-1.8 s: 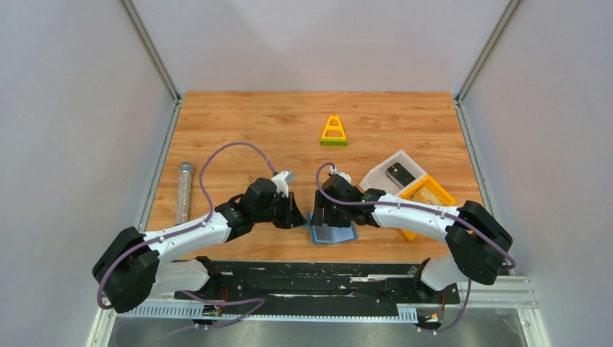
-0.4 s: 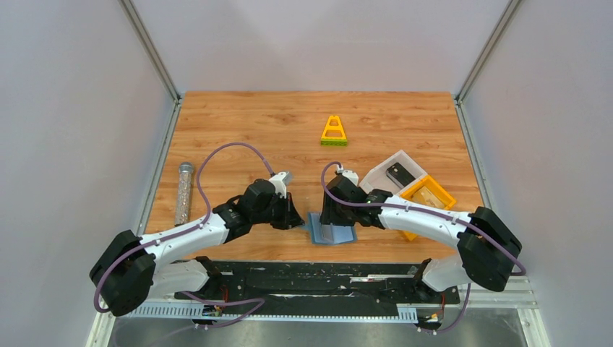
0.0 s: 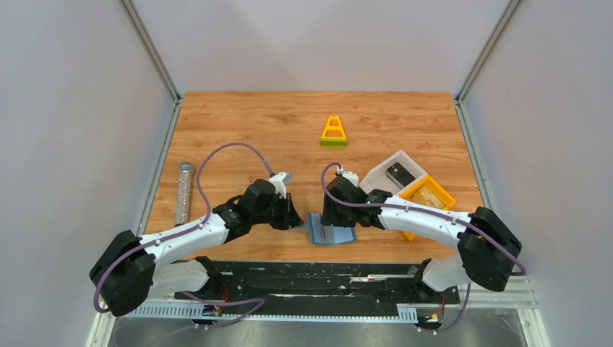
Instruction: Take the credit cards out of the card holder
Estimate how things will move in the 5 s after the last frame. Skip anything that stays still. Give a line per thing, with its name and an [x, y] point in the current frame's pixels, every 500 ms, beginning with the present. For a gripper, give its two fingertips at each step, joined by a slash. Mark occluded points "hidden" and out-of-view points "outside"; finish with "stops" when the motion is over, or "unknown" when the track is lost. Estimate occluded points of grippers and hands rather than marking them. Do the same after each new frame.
gold credit card: hidden [320, 228] [319, 229] [318, 231] [318, 231] [318, 231] [318, 231] [320, 231] [326, 229] [328, 222] [329, 213]
robot's left gripper: [303, 223]/[303, 223] [302, 222]/[302, 222] [299, 223]/[301, 223] [294, 222]/[303, 223] [306, 226]/[309, 226] [308, 229]/[310, 229] [309, 230]/[310, 230] [309, 230]/[310, 230] [308, 230]/[310, 230] [309, 219]/[317, 220] [316, 213]/[324, 221]
robot's right gripper: [323, 221]/[334, 222] [327, 222]/[338, 222] [333, 224]/[343, 224] [339, 220]/[348, 220] [325, 217]/[330, 218] [324, 223]/[329, 224] [321, 225]/[326, 225] [325, 225]/[325, 225] [331, 223]/[331, 223] [339, 213]/[339, 213] [340, 205]/[340, 205]

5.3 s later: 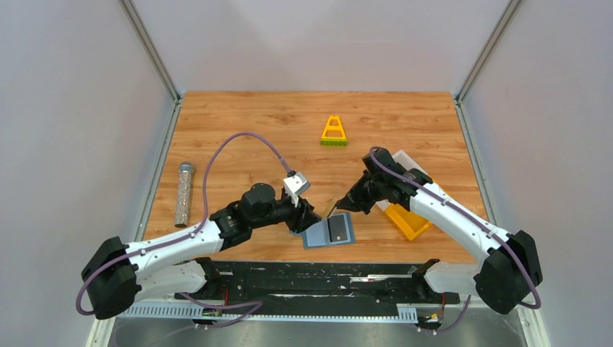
gold credit card: [329, 209] [331, 212] [331, 212] [331, 213] [332, 213] [334, 212] [337, 212] [338, 208] [337, 204] [338, 202] [355, 184]
robot's left gripper: [313, 208]/[321, 219] [313, 210]/[321, 222] [316, 212]/[324, 224] [320, 216]/[326, 226] [326, 220]/[326, 220] [326, 218]/[326, 218] [329, 221]/[329, 221] [333, 216]/[333, 216] [332, 213]/[332, 213] [329, 211]/[330, 211] [315, 212]/[330, 213]
robot's right gripper: [337, 205]/[337, 205] [338, 207]/[338, 207] [338, 208]/[338, 208] [338, 208]/[338, 208] [339, 207]/[339, 207] [344, 202]/[352, 211] [364, 199]/[375, 201] [355, 208]/[364, 207] [346, 211]/[352, 211] [350, 207]/[350, 207] [361, 190]/[361, 190]

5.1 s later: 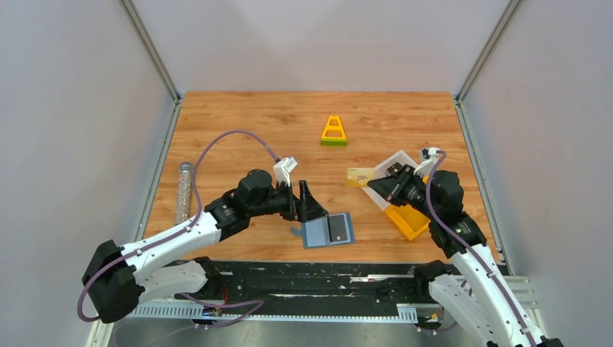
gold credit card: [361, 177] [407, 191] [424, 198] stops
robot's left gripper: [311, 210]/[328, 213] [288, 202]/[310, 210] [282, 203]/[305, 212] [282, 204]/[305, 214] [281, 205]/[305, 214] [281, 205]/[304, 214] [279, 207]/[302, 216] [285, 219]/[306, 227] [304, 222]/[318, 227] [313, 222]/[323, 223] [318, 223]/[327, 224]
robot's right gripper: [370, 183]/[370, 183] [414, 186]/[414, 186] [427, 198]/[427, 198] [429, 196]/[429, 196] [433, 195]/[433, 195] [436, 196]/[438, 199] [441, 200]/[443, 203] [433, 183]/[436, 188] [371, 201]/[375, 204] [346, 220]/[350, 221] [341, 221]/[345, 222]

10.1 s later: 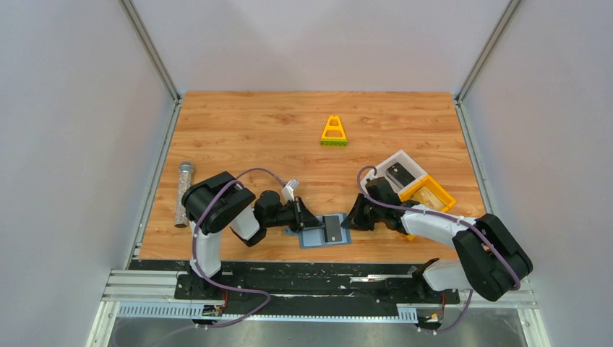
black credit card: [332, 228] [325, 227] [314, 223] [314, 221] [318, 233] [317, 233] [316, 234] [324, 220] [360, 196] [398, 172] [400, 172]
robot's left gripper: [324, 225]/[324, 225] [317, 223]/[317, 223] [308, 219]/[308, 219] [308, 216]/[308, 216] [311, 225]/[311, 225] [312, 225]/[312, 225] [312, 225]/[312, 225] [307, 220]/[315, 223] [288, 199]/[305, 208] [256, 194]/[281, 203] [251, 194]/[276, 203]
robot's right gripper: [342, 225]/[342, 225] [343, 225]/[343, 225] [346, 226]/[346, 226] [334, 209]/[338, 208] [326, 218]/[330, 215] [323, 222]/[324, 222] [321, 222]/[321, 222] [329, 211]/[329, 211] [377, 173]/[377, 173] [408, 165]/[408, 165] [407, 170]/[407, 170]

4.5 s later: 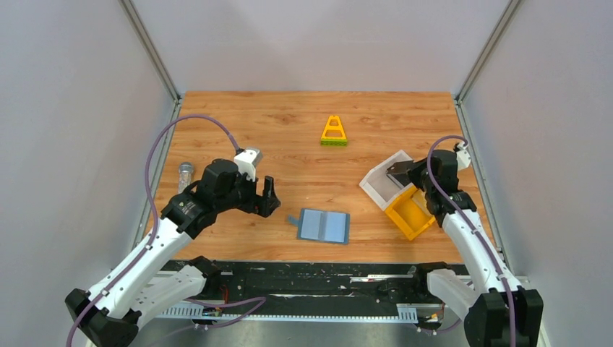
robot's left gripper: [255, 195]/[280, 203] [251, 194]/[276, 203] [250, 194]/[275, 203] [250, 194]/[275, 203] [250, 194]/[275, 202] [250, 194]/[275, 202] [265, 204]/[287, 210] [279, 214]/[297, 216] [289, 217]/[298, 218] [298, 227]/[298, 227] [299, 228]/[299, 228]
robot's right gripper: [408, 165]/[408, 165] [407, 170]/[407, 170] [408, 165]/[408, 165] [408, 165]/[408, 165] [408, 168]/[409, 169] [413, 168]/[415, 172] [417, 157]/[419, 160] [387, 171]/[391, 174] [368, 195]/[372, 197] [330, 218]/[340, 220] [307, 224]/[320, 224]

